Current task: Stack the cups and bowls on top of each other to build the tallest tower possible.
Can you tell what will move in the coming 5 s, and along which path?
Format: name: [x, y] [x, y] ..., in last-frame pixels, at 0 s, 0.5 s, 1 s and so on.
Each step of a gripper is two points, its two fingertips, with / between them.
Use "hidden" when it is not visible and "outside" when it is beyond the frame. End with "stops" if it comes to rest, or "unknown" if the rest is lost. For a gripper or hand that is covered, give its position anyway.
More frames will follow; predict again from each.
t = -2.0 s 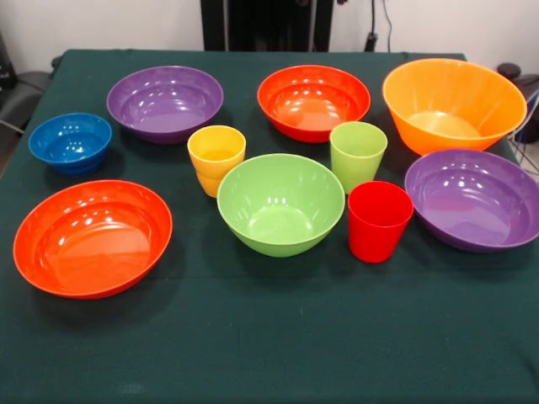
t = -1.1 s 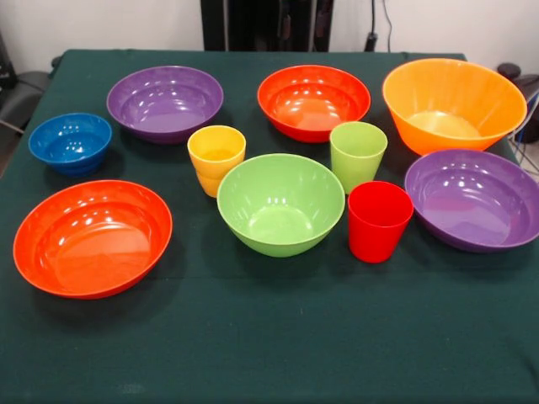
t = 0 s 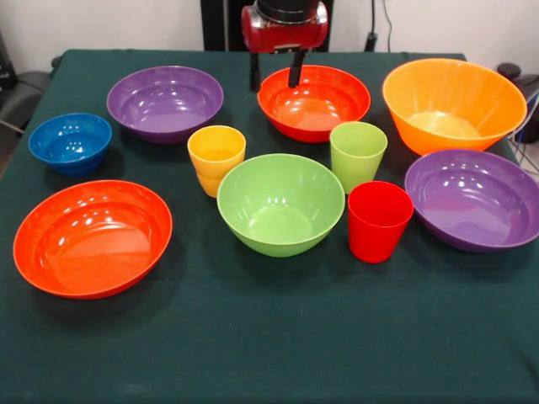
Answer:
gripper: [292, 89]/[264, 92] [287, 112]/[259, 115] [283, 133]/[254, 138] [267, 141]/[238, 145] [259, 143]/[231, 147] [262, 141]/[234, 146] [267, 132]/[240, 138] [263, 127]/[237, 133] [250, 127]/[224, 132] [247, 129]/[221, 134] [256, 138]/[230, 144]

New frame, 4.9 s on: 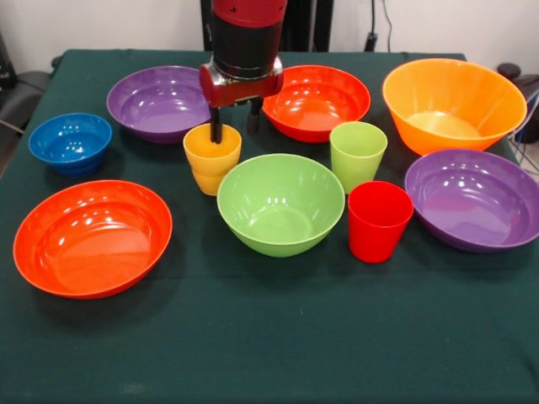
yellow cup: [212, 157] [212, 155] [222, 152] [220, 154] [216, 151] [230, 141] [256, 118] [282, 102] [316, 122] [376, 185] [428, 286]
green bowl: [280, 205] [280, 205] [280, 205] [280, 205] [280, 205] [292, 217] stops
gripper: [251, 134]/[226, 140] [266, 143]/[241, 150] [251, 146]/[251, 146] [247, 147]/[247, 147] [245, 143]/[245, 143] [258, 133]/[258, 133] [288, 112]/[288, 112] [313, 89]/[313, 89] [351, 111]/[351, 111] [408, 170]/[408, 170] [464, 265]/[464, 265]

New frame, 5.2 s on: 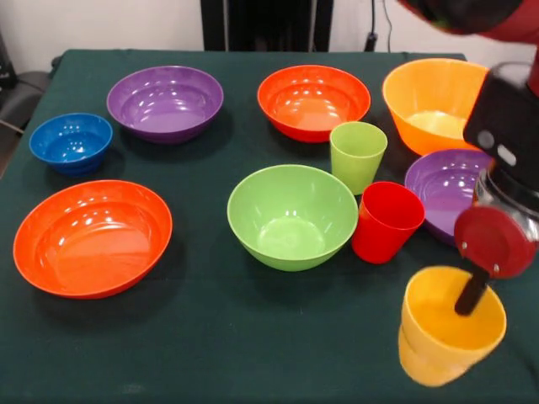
yellow cup: [449, 326] [420, 374] [390, 399] [372, 393] [364, 384] [361, 368] [350, 348] [334, 345] [317, 343] [292, 341] [278, 339]
gripper: [475, 298]/[475, 298] [450, 359]/[450, 359] [423, 385]/[423, 385] [401, 383]/[401, 383] [392, 373]/[392, 373] [393, 351]/[393, 351] [374, 325]/[374, 325] [360, 325]/[360, 325] [344, 323]/[344, 323] [320, 321]/[320, 321] [306, 320]/[306, 320]

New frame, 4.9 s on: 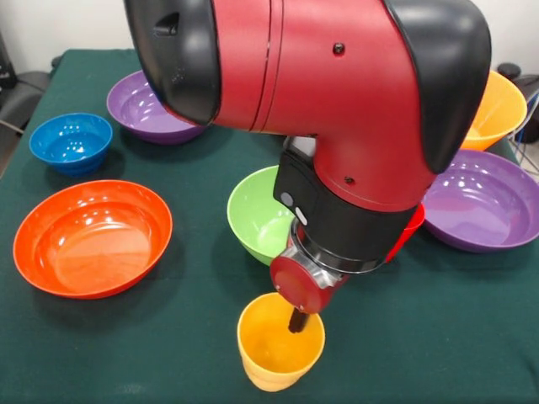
yellow cup: [280, 340] [269, 334] [263, 329] [266, 329] [288, 331] [293, 330] [282, 328] [287, 326] [279, 323] [266, 325] [262, 322]
gripper: [309, 321]/[309, 321] [299, 315]/[299, 315] [288, 308]/[288, 308] [292, 311]/[292, 311] [312, 312]/[312, 312] [317, 310]/[317, 310] [303, 308]/[303, 308] [316, 307]/[316, 307] [305, 304]/[305, 304] [291, 306]/[291, 306] [287, 303]/[287, 303]

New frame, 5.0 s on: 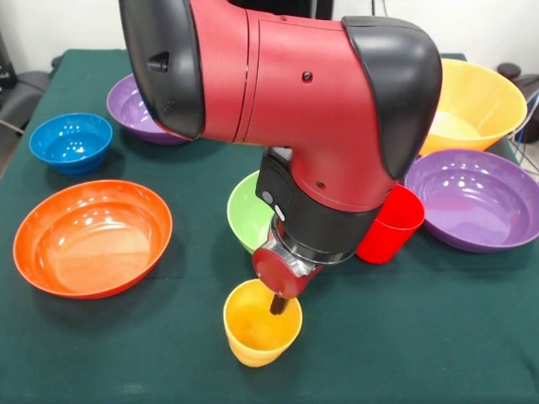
yellow cup: [262, 322] [252, 317] stops
gripper: [287, 303]/[287, 303] [289, 289]/[264, 310] [291, 290]/[266, 311] [311, 288]/[286, 310] [324, 276]/[298, 299] [336, 254]/[309, 275] [355, 201]/[329, 219] [350, 161]/[325, 172] [342, 135]/[319, 142] [335, 123]/[315, 130] [328, 122]/[308, 128]

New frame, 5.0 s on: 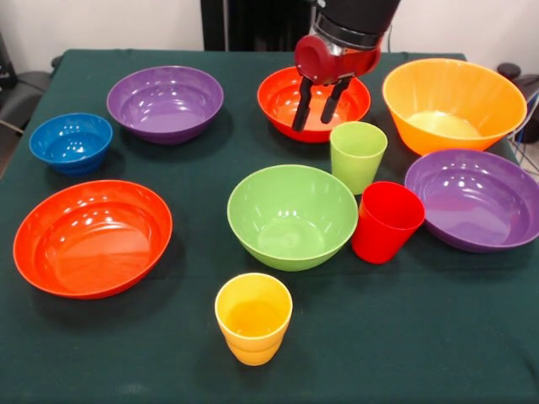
gripper: [326, 122]/[306, 128] [323, 124]/[303, 131] [346, 119]/[326, 126] [385, 111]/[364, 118] [396, 118]/[375, 125] [406, 141]/[383, 147] [407, 174]/[381, 182] [422, 238]/[394, 247] [442, 273]/[411, 283] [443, 264]/[413, 274] [432, 238]/[400, 247]

